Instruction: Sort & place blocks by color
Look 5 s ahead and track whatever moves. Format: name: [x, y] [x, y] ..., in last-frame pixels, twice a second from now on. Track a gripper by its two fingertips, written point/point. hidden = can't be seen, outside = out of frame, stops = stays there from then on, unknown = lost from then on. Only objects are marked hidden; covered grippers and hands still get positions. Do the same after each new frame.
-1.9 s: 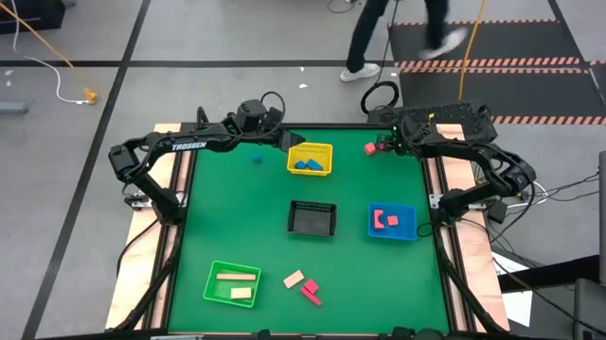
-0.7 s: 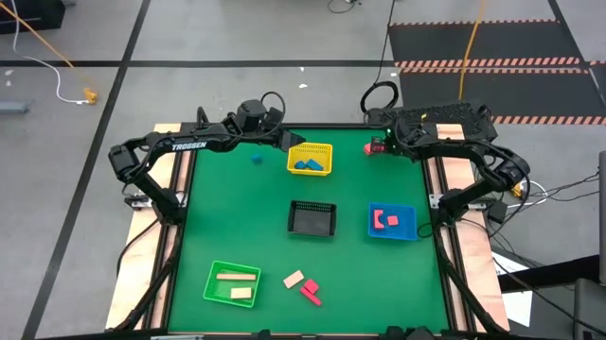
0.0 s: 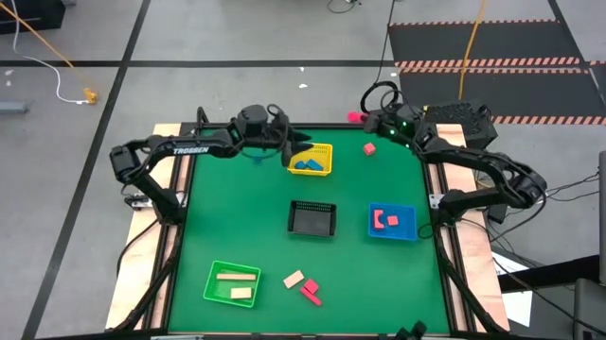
red arch block: [356, 117] [340, 130] [333, 139] [326, 153] [322, 161] [321, 166] [313, 188] [307, 201] [308, 211] [310, 217] [310, 217]
robot's left gripper: [310, 138]/[312, 145] [310, 127]/[313, 137] [315, 132]/[320, 149] [322, 146]/[327, 163] [324, 152]/[327, 166] [325, 163]/[327, 172] [321, 186]/[322, 195] [308, 198]/[311, 205] [308, 203]/[312, 209] [306, 207]/[316, 218] [325, 196]/[331, 205]
robot's right gripper: [361, 116]/[362, 116] [344, 130]/[345, 130] [336, 139]/[337, 140] [330, 151]/[330, 152] [327, 159]/[327, 160] [325, 166]/[326, 165] [343, 178]/[349, 177] [365, 161]/[374, 158] [367, 156]/[376, 152] [369, 149]/[379, 145] [369, 143]/[379, 142]

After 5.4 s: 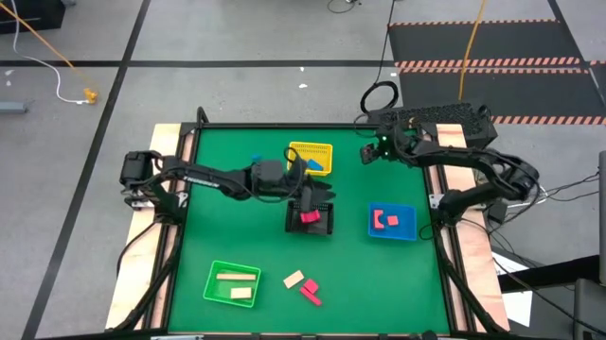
pink cube: [369, 148] hidden hidden [365, 157] [369, 194] [387, 222] [394, 229] stops
robot's left gripper: [331, 187]/[335, 195] [329, 180]/[331, 188] [328, 180]/[329, 187] [325, 165]/[328, 177] [292, 156]/[301, 164] [280, 160]/[289, 168] [273, 159]/[284, 168] [254, 157]/[267, 164] [250, 154]/[262, 162] [253, 156]/[264, 164] [257, 160]/[259, 162]
robot's right gripper: [366, 147]/[377, 144] [359, 149]/[371, 145] [359, 152]/[364, 151] [360, 159]/[364, 157] [367, 194]/[371, 194] [395, 227]/[401, 226] [391, 229]/[406, 225] [385, 228]/[397, 224] [383, 224]/[395, 221] [379, 217]/[391, 215] [378, 214]/[390, 212]

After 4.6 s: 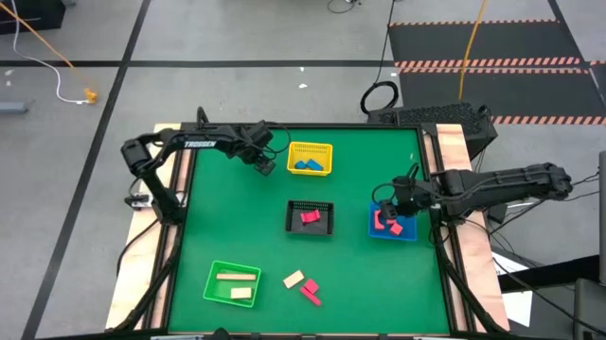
small blue block: hidden hidden hidden hidden [297, 154] [298, 149] hidden [297, 166] stops
robot's left gripper: [254, 156]/[264, 164] [258, 160]/[259, 161] [263, 157]/[263, 158] [288, 158]/[288, 158] [292, 155]/[292, 155] [297, 146]/[297, 147] [296, 146]/[299, 148] [303, 183]/[303, 185] [285, 191]/[284, 194] [280, 202]/[280, 205] [272, 229]/[272, 232]
robot's right gripper: [379, 216]/[391, 214] [378, 214]/[390, 211] [378, 210]/[390, 208] [375, 206]/[387, 204] [368, 195]/[378, 193] [358, 175]/[366, 170] [357, 175]/[365, 171] [338, 196]/[343, 189] [328, 239]/[332, 232] [336, 281]/[334, 272] [332, 316]/[331, 302]

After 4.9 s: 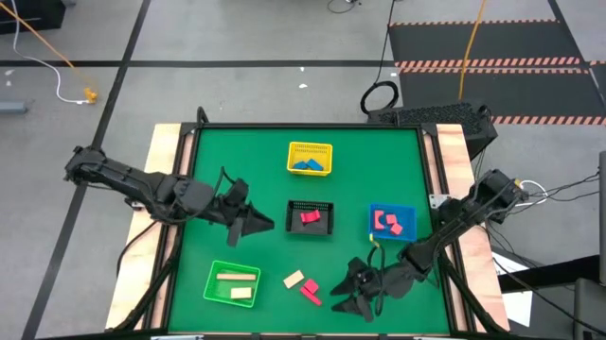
long red block: [311, 297] [311, 297] [311, 297] [311, 297] [311, 297] [310, 297] [309, 297] [306, 293] [298, 282] [297, 230] [310, 225]
robot's left gripper: [274, 222]/[274, 226] [259, 257]/[257, 261] [248, 270]/[246, 275] [245, 268]/[244, 274] [244, 266]/[243, 272] [245, 265]/[244, 270] [245, 264]/[244, 270] [246, 264]/[245, 270] [251, 258]/[250, 264] [255, 254]/[254, 259] [258, 241]/[258, 246]
robot's right gripper: [333, 309]/[331, 295] [317, 334]/[318, 318] [313, 312]/[317, 294] [314, 312]/[316, 292] [315, 311]/[317, 291] [317, 308]/[321, 293] [310, 304]/[312, 294] [311, 307]/[311, 305] [301, 287]/[301, 284] [299, 234]/[301, 231] [311, 228]/[313, 224]

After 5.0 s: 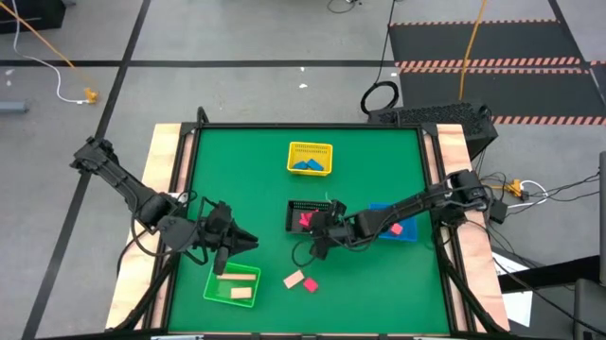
short plain wooden block: [294, 279] [294, 279] [294, 279] [294, 279] [294, 279] [294, 279] [294, 278] [294, 277] [294, 276] [290, 275] [270, 279]
robot's left gripper: [258, 241]/[258, 246] [268, 248]/[269, 253] [279, 250]/[281, 255] [288, 261]/[290, 266] [290, 284]/[291, 289] [295, 272]/[296, 275] [297, 277]/[296, 287] [296, 274]/[296, 288] [293, 273]/[294, 286] [296, 271]/[297, 279] [305, 253]/[307, 261]
robot's right gripper: [311, 228]/[313, 224] [309, 219]/[315, 211] [315, 216]/[322, 206] [333, 234]/[338, 222] [350, 249]/[355, 239] stops

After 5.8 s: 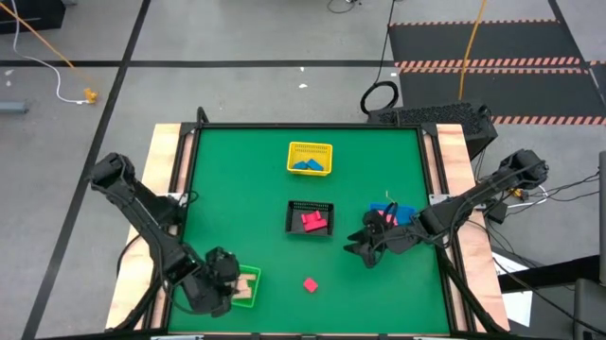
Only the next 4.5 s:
robot's left gripper: [239, 284]/[240, 293] [227, 278]/[230, 287] [227, 277]/[231, 285] [237, 285]/[244, 296] [250, 277]/[256, 288] [253, 270]/[256, 283] [251, 266]/[251, 281] [248, 265]/[248, 280] stops
robot's right gripper: [344, 247]/[348, 239] [329, 255]/[331, 245] [331, 262]/[333, 251] [331, 263]/[333, 253] [322, 273]/[323, 261] [315, 287]/[318, 274] [313, 287]/[315, 273] [306, 287]/[309, 274] stops

